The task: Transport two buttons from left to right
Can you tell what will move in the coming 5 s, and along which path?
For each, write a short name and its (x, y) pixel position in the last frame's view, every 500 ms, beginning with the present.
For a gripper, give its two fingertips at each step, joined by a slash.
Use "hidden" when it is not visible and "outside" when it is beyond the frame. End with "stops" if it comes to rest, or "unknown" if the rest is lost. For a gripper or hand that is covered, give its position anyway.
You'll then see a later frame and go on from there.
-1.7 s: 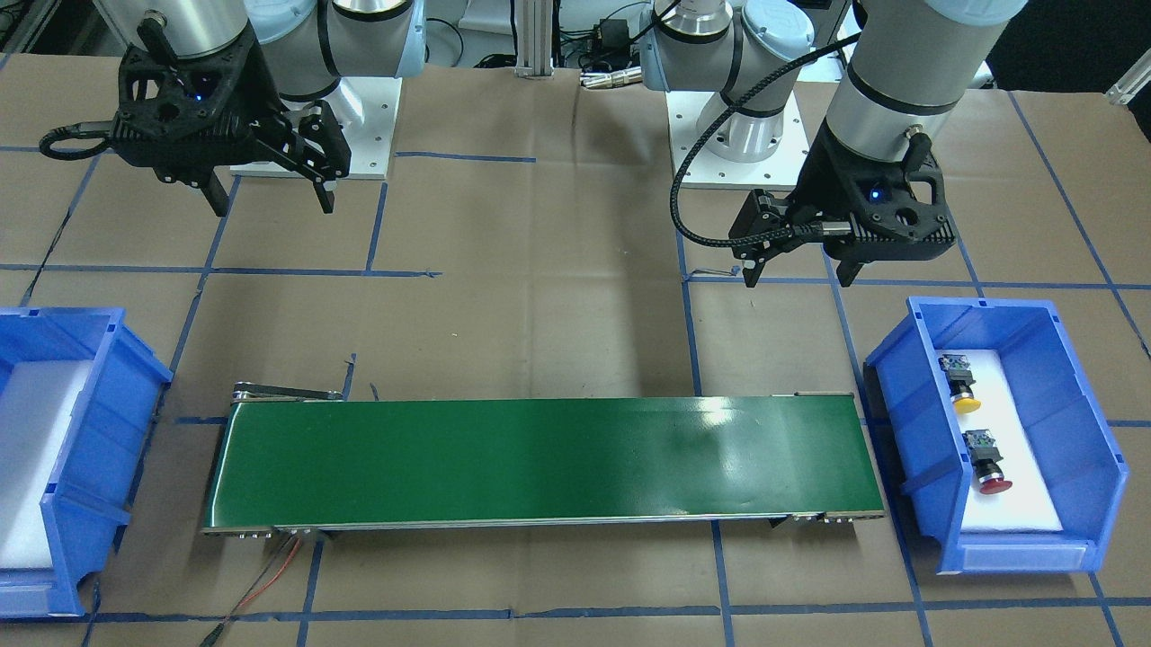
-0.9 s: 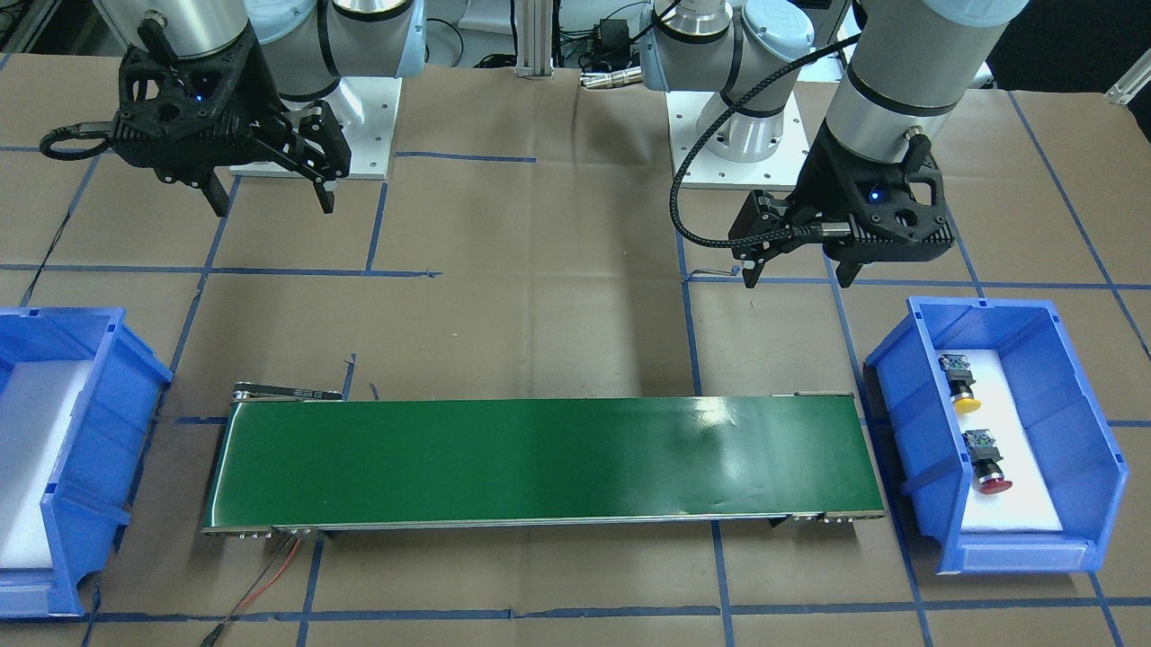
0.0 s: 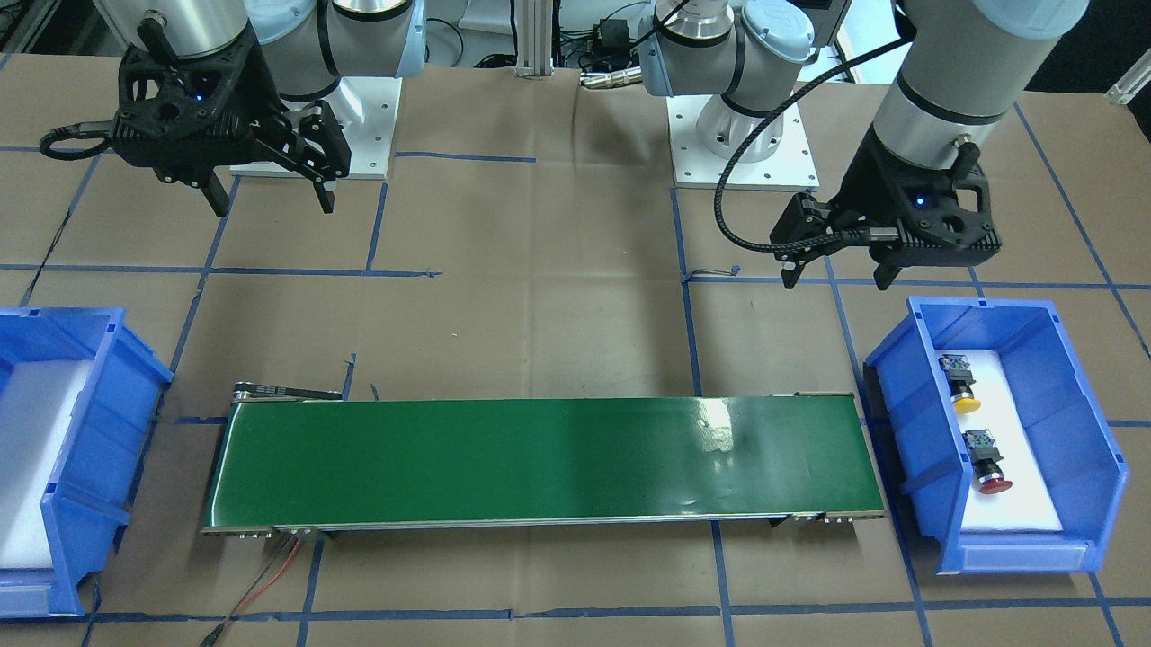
yellow push button: (960, 383) (960, 383) (960, 383) (960, 383) (960, 383) (960, 383) (960, 383) (960, 383) (960, 383) (962, 378) (983, 365)
robot's left gripper: (875, 285)/(791, 283) (986, 300)/(903, 296) (1073, 326)/(991, 318) (1090, 354)/(1012, 345) (1067, 373)/(995, 368) (1030, 378)/(964, 376) (1023, 387)/(960, 388) (1001, 389)/(942, 390) (990, 388)/(936, 389) (960, 382)/(935, 382) (988, 369)/(962, 369)

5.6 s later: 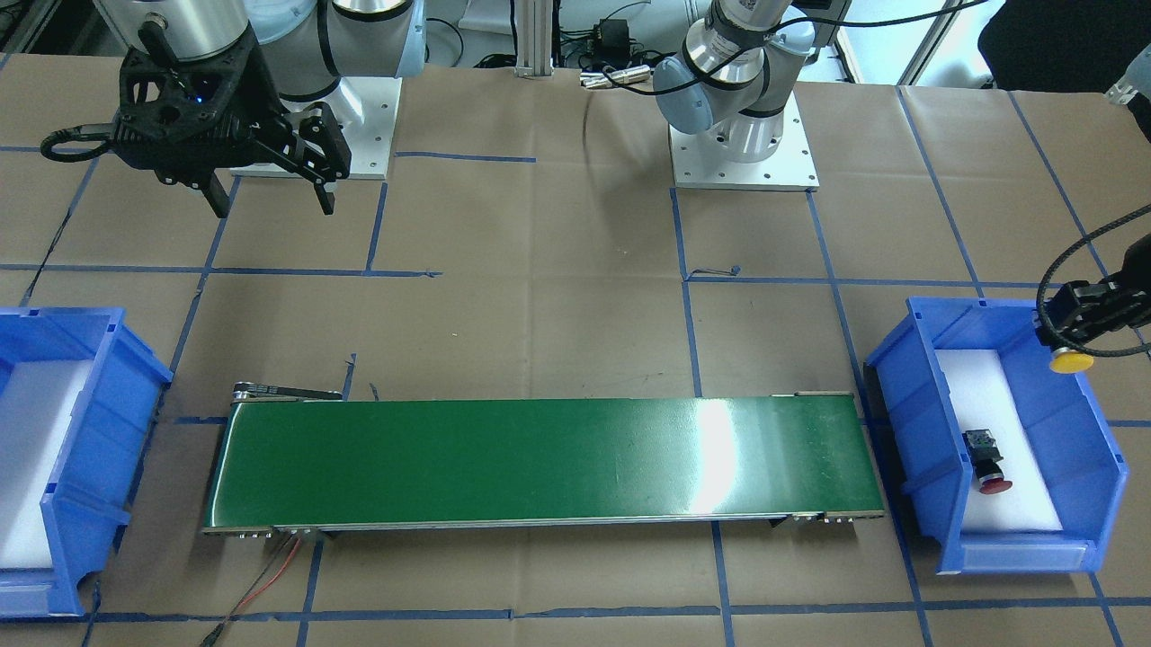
yellow push button: (1063, 340) (948, 367) (842, 402) (786, 438) (765, 444) (744, 450) (725, 452) (706, 453) (688, 453) (671, 453) (654, 453)
robot's left gripper: (1067, 340)/(1038, 341) (971, 364)/(940, 367) (848, 393)/(818, 399) (786, 439)/(759, 445) (784, 443)/(750, 451) (824, 424)/(758, 439) (866, 398)/(791, 409) (974, 405)/(896, 407) (1065, 398)/(991, 393) (1069, 418)/(998, 413) (1055, 435)/(988, 432)
robot's right gripper: (327, 210)/(232, 213) (327, 210)/(232, 213) (328, 211)/(232, 214) (329, 212)/(233, 216) (329, 213)/(234, 216) (329, 213)/(234, 216) (329, 214)/(234, 217) (328, 213)/(232, 216) (317, 220)/(221, 222) (307, 215)/(207, 218) (307, 222)/(207, 224)

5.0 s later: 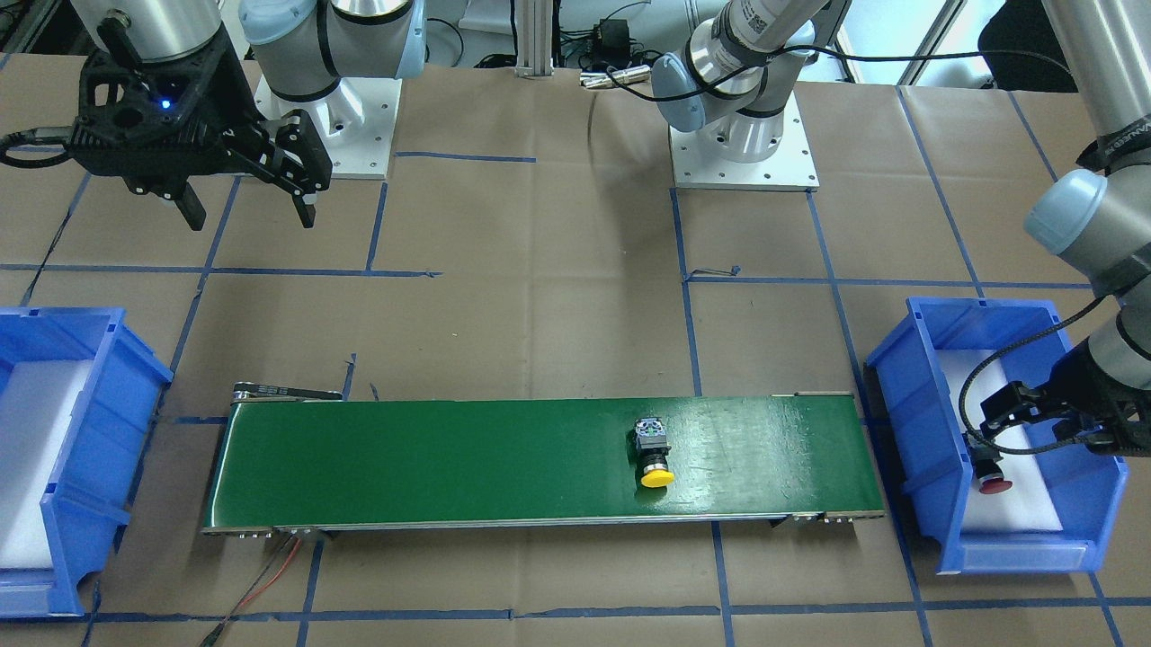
yellow push button: (653, 453) (636, 453) (618, 454) (600, 454) (582, 455) (564, 455) (547, 456) (530, 456) (512, 457) (494, 457) (476, 457)
red push button: (985, 460) (985, 460) (988, 459) (991, 459) (1007, 444) (1024, 419) (973, 407) (922, 396) (861, 418) (803, 445) (798, 453)
robot's left gripper: (1054, 435)/(987, 433) (1037, 448)/(972, 447) (1028, 463)/(965, 463) (1015, 469)/(970, 468) (1014, 468)/(991, 468) (1043, 425)/(1019, 424) (1044, 385)/(1019, 385) (948, 399)/(922, 400) (841, 413)/(815, 414) (817, 451)/(793, 452) (823, 464)/(799, 465)
robot's right gripper: (307, 223)/(207, 225) (317, 251)/(220, 254) (325, 288)/(231, 291) (330, 326)/(237, 329) (346, 359)/(256, 364) (362, 377)/(275, 384) (361, 390)/(277, 396) (362, 395)/(279, 400) (362, 398)/(279, 403) (364, 402)/(282, 407) (364, 411)/(282, 416)

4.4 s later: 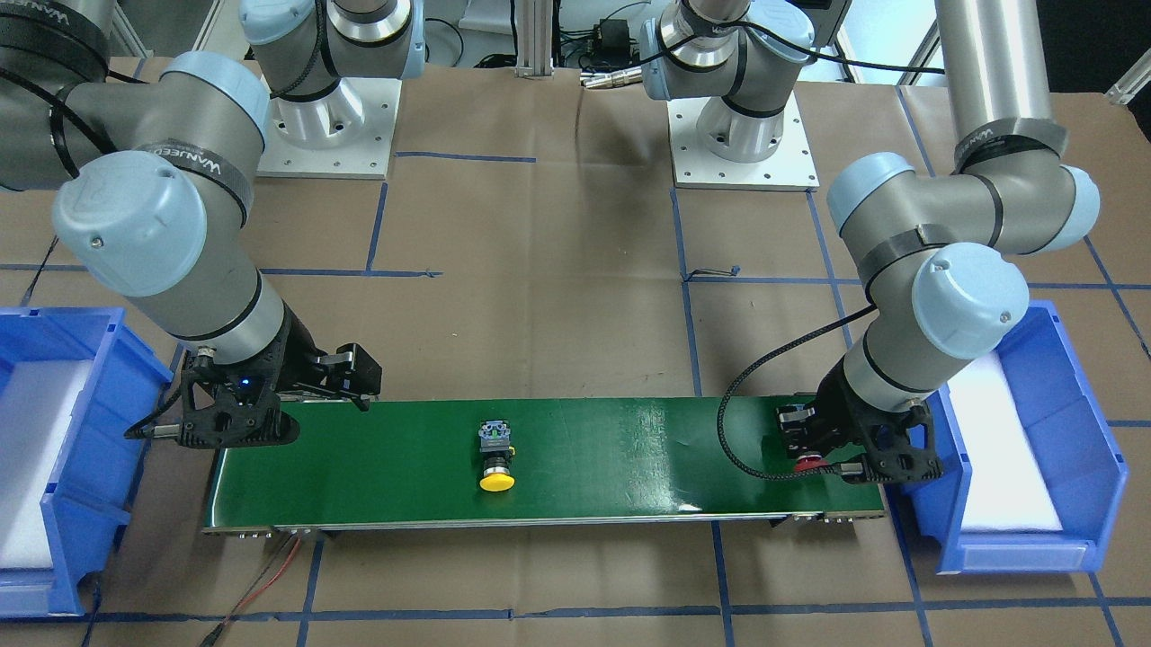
yellow push button: (496, 457) (478, 457) (460, 457) (442, 457) (424, 458) (406, 458) (386, 458) (366, 458) (344, 460) (322, 462) (265, 454)
red push button: (804, 444) (798, 452) (793, 460) (779, 462) (761, 462) (744, 462) (726, 463) (708, 464) (691, 464) (673, 464) (656, 464)
robot's left gripper: (817, 447)/(793, 448) (823, 464)/(799, 465) (841, 459)/(788, 462) (863, 416)/(789, 420) (846, 332)/(767, 336) (836, 285)/(755, 287) stops
robot's right gripper: (364, 402)/(282, 407) (364, 409)/(282, 415) (365, 423)/(284, 428) (372, 428)/(294, 433) (374, 425)/(297, 430) (376, 429)/(300, 434) (377, 440)/(302, 441) (379, 449)/(305, 449) (381, 452)/(309, 451) (355, 455)/(301, 455) (307, 458)/(270, 458)

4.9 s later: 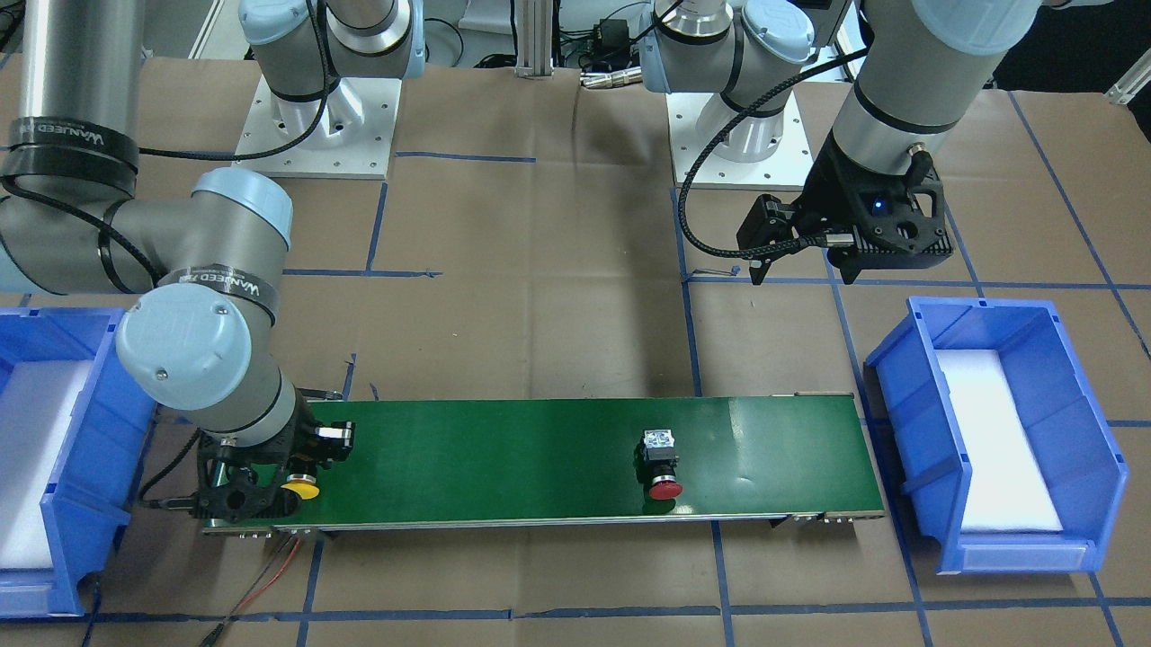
yellow push button: (306, 464) (141, 426) (22, 399) hidden hidden (34, 381) (51, 386) (67, 390) stops
red push button: (660, 464) (642, 465) (624, 465) (605, 465) (586, 465) (566, 466) (548, 467) (530, 467) (511, 467) (489, 467) (471, 468)
robot's right gripper: (326, 458)/(290, 459) (179, 435)/(136, 433) (27, 371)/outside outside (32, 374)/outside (64, 381)/(31, 384) (86, 385)/(54, 388) (99, 388)/(41, 396) (75, 387)/(9, 394) (37, 387)/outside (112, 379)/(21, 372)

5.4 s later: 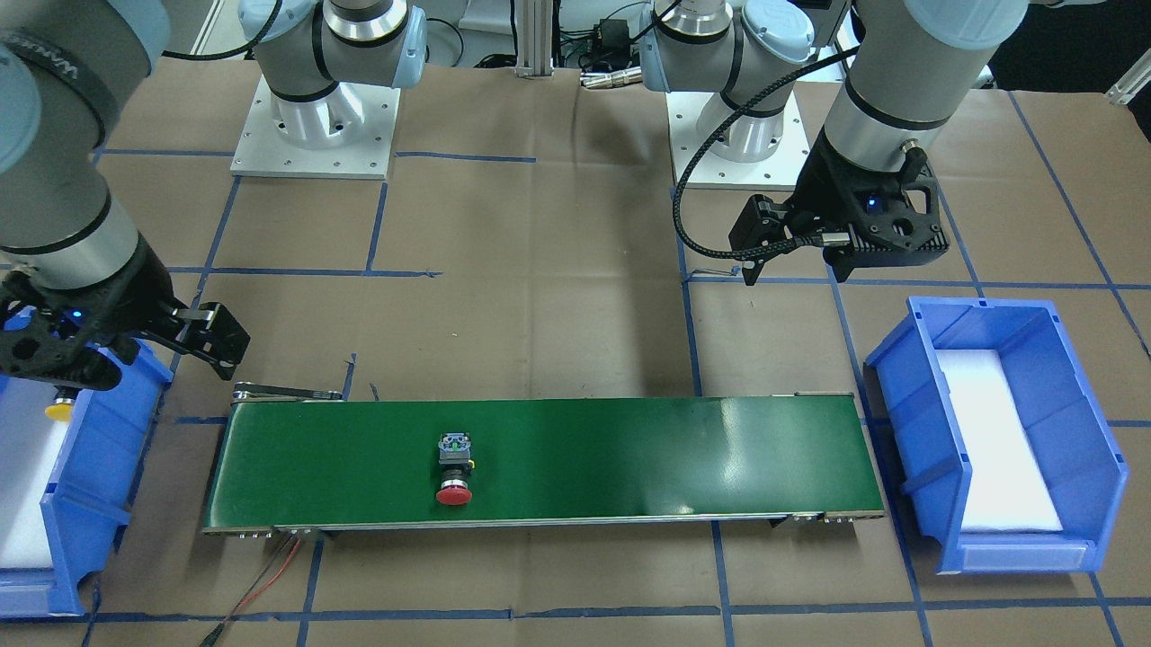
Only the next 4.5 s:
red push button: (455, 469) (436, 469) (417, 469) (397, 470) (379, 471) (362, 471) (286, 461) (164, 444) (41, 426) hidden
robot's right gripper: (227, 371)/(138, 357) (281, 376)/(194, 362) (304, 386)/(220, 376) (364, 419)/(281, 421) (393, 450)/(315, 461) (393, 459)/(320, 469) (363, 461)/(314, 467) (288, 445)/(251, 447) (99, 434)/(56, 436) outside

